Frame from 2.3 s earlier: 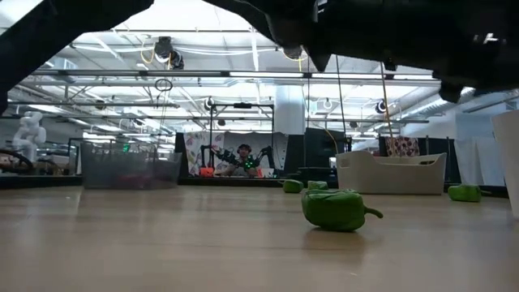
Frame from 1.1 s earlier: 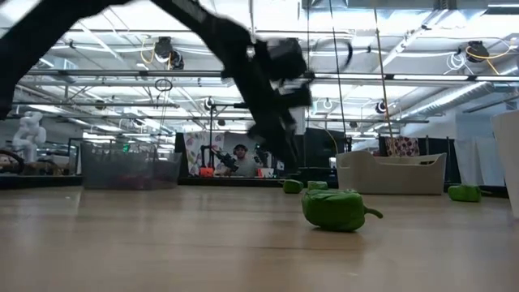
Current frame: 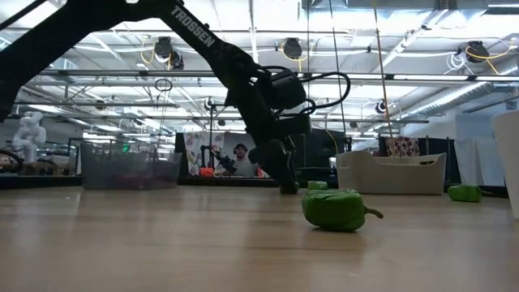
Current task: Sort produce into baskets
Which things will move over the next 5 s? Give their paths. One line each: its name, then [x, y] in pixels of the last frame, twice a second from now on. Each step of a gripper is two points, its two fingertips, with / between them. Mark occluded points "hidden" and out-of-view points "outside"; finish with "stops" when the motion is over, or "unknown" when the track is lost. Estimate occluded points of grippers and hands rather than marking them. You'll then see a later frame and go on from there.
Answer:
green bell pepper: [290, 187] [302, 161] [440, 31] hidden hidden hidden hidden hidden hidden hidden hidden
robot's left gripper: [293, 192]/[291, 196] [311, 165]/[310, 165] [460, 30]/[460, 23] outside outside outside [479, 95]/[500, 92] [405, 117]/[410, 121] [353, 177]/[353, 184] [340, 208]/[340, 222] [336, 216]/[337, 226]

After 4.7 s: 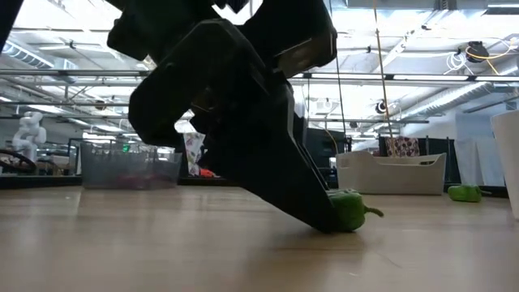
robot's left gripper: [336, 214]/[336, 229] [338, 215]/[338, 223] [404, 149]/[412, 147] [496, 15]/outside outside outside outside [479, 59]/[506, 42] [368, 90]/[374, 87] [335, 118]/[346, 119] [312, 123]/[327, 125]

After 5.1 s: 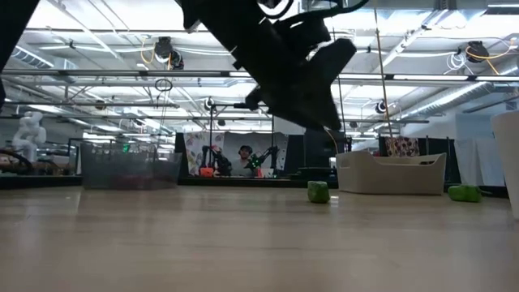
robot's left gripper: [322, 127]/[338, 126] [322, 143]/[351, 136] [307, 183]/[343, 180] [305, 202]/[343, 203] [302, 206]/[340, 212] [305, 205]/[340, 212] [313, 206]/[333, 210] [378, 170]/[391, 172] [508, 11]/outside outside outside

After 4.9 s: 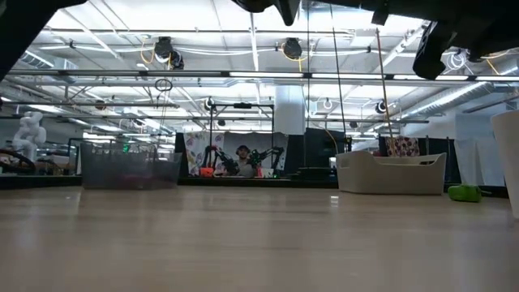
green bell pepper: [465, 193] [465, 193] [465, 193] [465, 193] [465, 193] [465, 193] [465, 193] [465, 193] [448, 181] [415, 110] [402, 30]
robot's left gripper: outside outside [473, 43]/[517, 15] [274, 81]/[273, 83] [224, 42]/[220, 26] [207, 41]/[202, 29] [207, 44]/[197, 27] [208, 34]/[197, 13] [207, 8]/outside [213, 9]/outside [214, 66]/[209, 58]
robot's right gripper: outside outside outside outside [450, 110]/[457, 107] [445, 145]/[463, 145] [444, 176]/[465, 177] [456, 206]/[476, 205] [455, 205]/[461, 204] [380, 135]/[386, 142] outside

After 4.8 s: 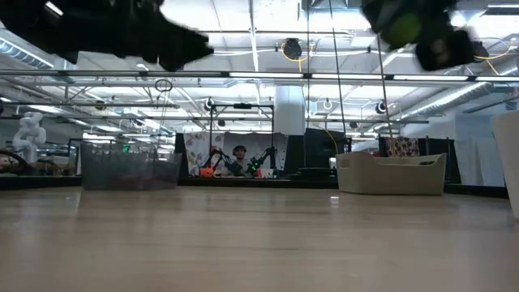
robot's left gripper: [215, 48]/[209, 36] [212, 75]/[208, 68] [213, 67]/[209, 56] [214, 39]/[208, 21] [215, 44]/[214, 19] [214, 42]/[214, 14] [214, 38]/[214, 14] [215, 52]/[213, 33] [181, 63]/[184, 45] [159, 74]/[161, 55] [151, 80]/[151, 62]
robot's right gripper: [378, 41]/[385, 55] outside outside outside [469, 99]/[468, 100] [491, 97]/[482, 94] [439, 84]/[439, 84] [376, 82]/[376, 82] [361, 107]/[361, 107] [379, 89]/[379, 89] [400, 99]/[400, 99]

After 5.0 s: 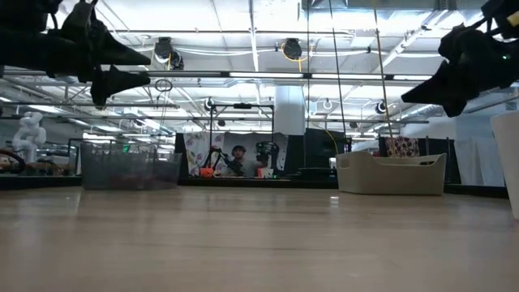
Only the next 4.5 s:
robot's left gripper: [151, 80]/[151, 62] [151, 82]/[151, 64] [152, 90]/[149, 72] [150, 97]/[147, 82] [145, 119]/[143, 106] stops
robot's right gripper: [400, 99]/[400, 99] [398, 78]/[398, 78] [403, 88]/[403, 88] stops

